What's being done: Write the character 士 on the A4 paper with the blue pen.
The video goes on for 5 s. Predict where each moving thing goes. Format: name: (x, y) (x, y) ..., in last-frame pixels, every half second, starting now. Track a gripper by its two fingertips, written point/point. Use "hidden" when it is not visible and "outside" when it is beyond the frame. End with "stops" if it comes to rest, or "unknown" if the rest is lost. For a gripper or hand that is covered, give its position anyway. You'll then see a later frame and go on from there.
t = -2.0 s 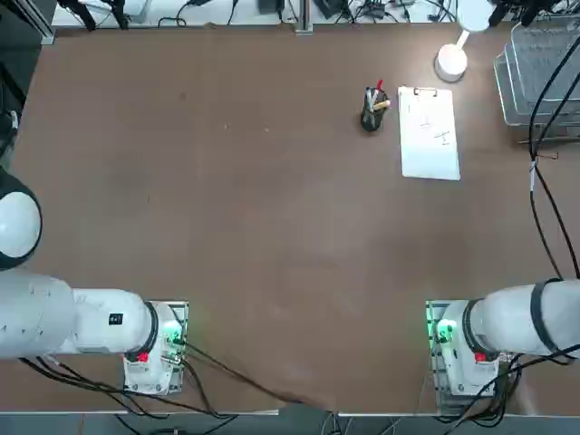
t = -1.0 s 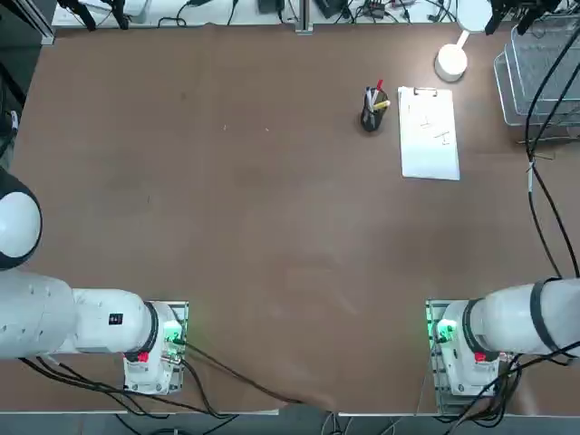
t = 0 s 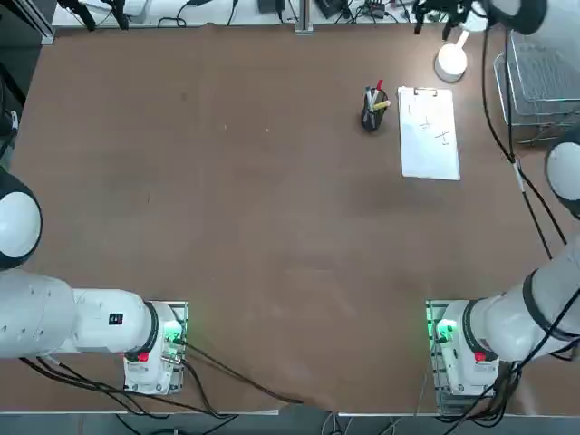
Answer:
right gripper: (417, 34)/(445, 39) (383, 42)/(408, 49) (371, 56)/(393, 64) (367, 63)/(388, 71) (363, 69)/(383, 77) (361, 76)/(379, 83) (360, 82)/(377, 88) (360, 88)/(375, 93) (362, 91)/(374, 95) stops

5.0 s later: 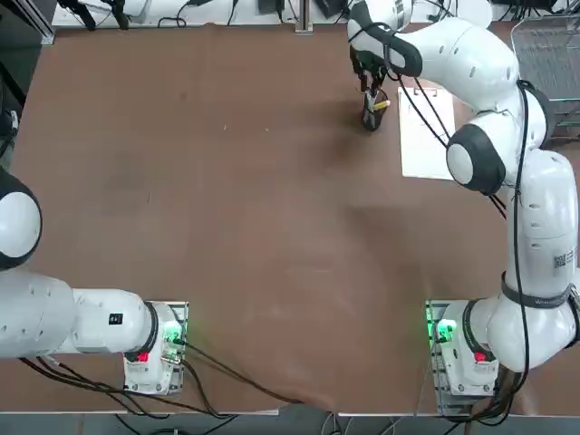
blue pen: (371, 105) (370, 105) (370, 103) (376, 89) (391, 53) (428, 62) (449, 78) (445, 96) (443, 112) (447, 126) (449, 137)
right gripper: (363, 92)/(372, 95) (365, 91)/(372, 94) (366, 88)/(374, 91) (373, 74)/(381, 76) (388, 37)/(397, 38) (424, 43)/(435, 42) (448, 63)/(458, 62) (444, 84)/(452, 82) (441, 104)/(449, 101) (445, 118)/(453, 114) (447, 130)/(455, 126)

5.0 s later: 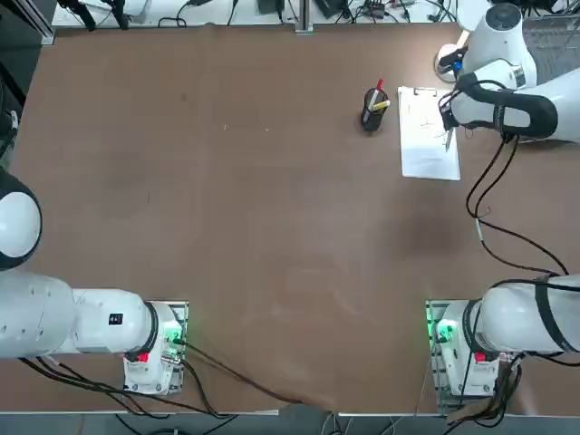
blue pen: (449, 137) (453, 143) (455, 145) (455, 147) (455, 148) (454, 148) (454, 148) (452, 148) (448, 148) (445, 148) (442, 148)
right gripper: (447, 130)/(455, 126) (450, 134)/(458, 131) (452, 136)/(459, 133) (452, 138)/(459, 135) (452, 141)/(459, 137) (452, 141)/(459, 138) (451, 141)/(459, 137) (449, 140)/(456, 137) (446, 140)/(453, 138) (442, 140)/(450, 138) (439, 140)/(447, 137)

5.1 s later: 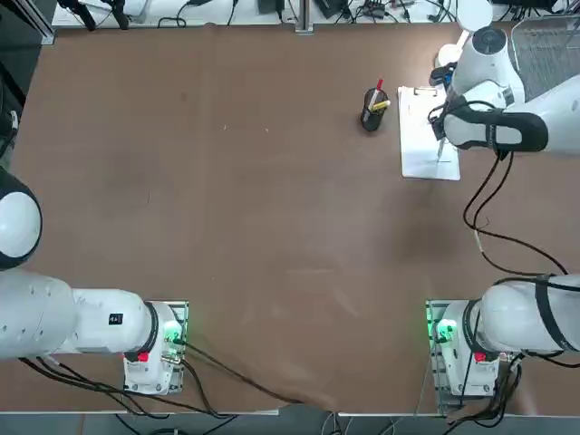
blue pen: (441, 148) (450, 140) (458, 141) (457, 144) (456, 144) (455, 144) (454, 144) (452, 143) (449, 142) (446, 141) (440, 141)
right gripper: (439, 140)/(446, 137) (448, 134)/(455, 130) (456, 134)/(463, 130) (455, 136)/(462, 133) (454, 137)/(462, 133) (453, 137)/(461, 133) (452, 137)/(459, 133) (449, 137)/(457, 133) (446, 136)/(454, 132) (442, 135)/(450, 131) (437, 133)/(444, 130)

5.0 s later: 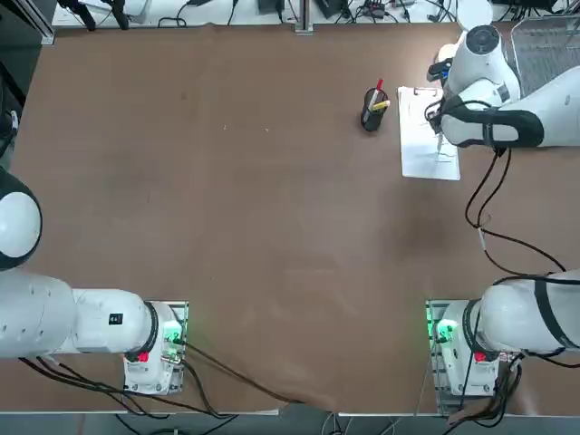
blue pen: (440, 141) (435, 140) (435, 140) (436, 138) (440, 137) (443, 137) (444, 135) (445, 130) stops
right gripper: (437, 133)/(444, 130) (432, 132)/(440, 130) (432, 132)/(440, 130) (434, 131)/(441, 128) (436, 130)/(444, 128) (440, 130)/(448, 128) (441, 129)/(449, 126) (441, 123)/(449, 121) stops

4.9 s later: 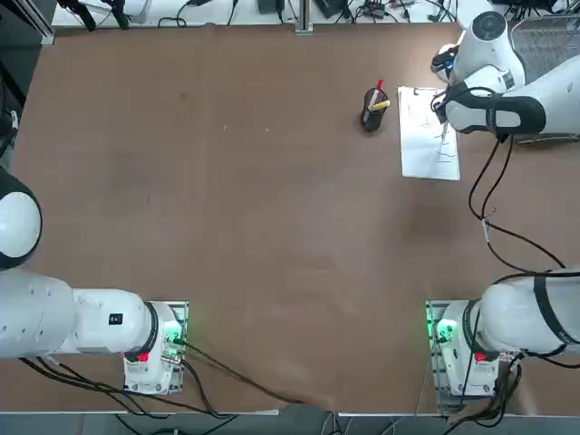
blue pen: (445, 129) (445, 130) (445, 131) (445, 132) (445, 133) (445, 136) (445, 139) (445, 141) stops
right gripper: (442, 123)/(450, 121) (442, 124)/(450, 122) (442, 125)/(449, 123) (442, 127)/(450, 124) (443, 129)/(450, 125) (444, 132)/(451, 129) (445, 135)/(452, 132) (445, 139)/(452, 135) (446, 141)/(452, 138) stops

